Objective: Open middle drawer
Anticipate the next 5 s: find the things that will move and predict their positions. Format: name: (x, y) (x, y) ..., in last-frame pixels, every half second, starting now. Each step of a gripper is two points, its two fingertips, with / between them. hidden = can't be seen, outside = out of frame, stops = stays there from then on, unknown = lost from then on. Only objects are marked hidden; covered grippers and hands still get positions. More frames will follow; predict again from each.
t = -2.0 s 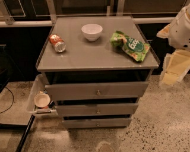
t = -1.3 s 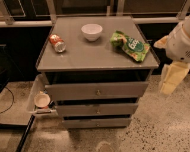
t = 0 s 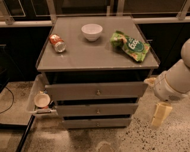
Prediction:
robot gripper: (144, 81)/(153, 128) (140, 87)/(149, 132) (136, 92)/(144, 135) (132, 97)/(140, 137) (129, 100)/(137, 138) (126, 100)/(135, 135) (123, 101)/(133, 135) (123, 102)/(131, 133) (123, 101)/(128, 131) (122, 99)/(127, 128) (121, 98)/(125, 126)

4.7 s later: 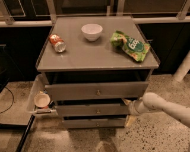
gray drawer with metal knob: (97, 107) (97, 107) (97, 107) (97, 107) (97, 107) (97, 108) (97, 108) (97, 108) (97, 109) (97, 110) (97, 112)
robot gripper: (122, 99)/(126, 127) (121, 98)/(124, 126) (120, 98)/(122, 125) (119, 98)/(120, 124) (116, 99)/(118, 121) (116, 102)/(116, 114) (116, 103)/(115, 112) (116, 103)/(115, 112) (116, 103)/(116, 114) (116, 105)/(116, 117) (116, 110)/(117, 119)

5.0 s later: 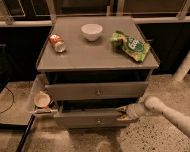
gray drawer with metal knob: (97, 112) (97, 113) (97, 113) (97, 114) (96, 114) (96, 115) (96, 115) (96, 115) (96, 115) (96, 116) (96, 117)
robot gripper: (116, 110)/(117, 119) (117, 110)/(117, 119) (117, 111)/(117, 121) (118, 112)/(118, 122) (118, 114)/(119, 124) (119, 115)/(119, 124) (119, 115)/(120, 124) (119, 115)/(120, 124) (119, 115)/(119, 124) (119, 117)/(120, 126) (120, 118)/(121, 128)

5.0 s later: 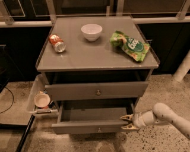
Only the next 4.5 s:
gray drawer with metal knob: (96, 117) (96, 117) (96, 117) (96, 118) (96, 121) stops
robot gripper: (120, 118)/(121, 128) (120, 119)/(121, 128) (121, 119)/(122, 129) (121, 121)/(123, 131) (124, 125)/(125, 136) (124, 126)/(126, 136) (124, 126)/(126, 137) (125, 125)/(128, 139) (125, 120)/(135, 146) (126, 117)/(139, 151)

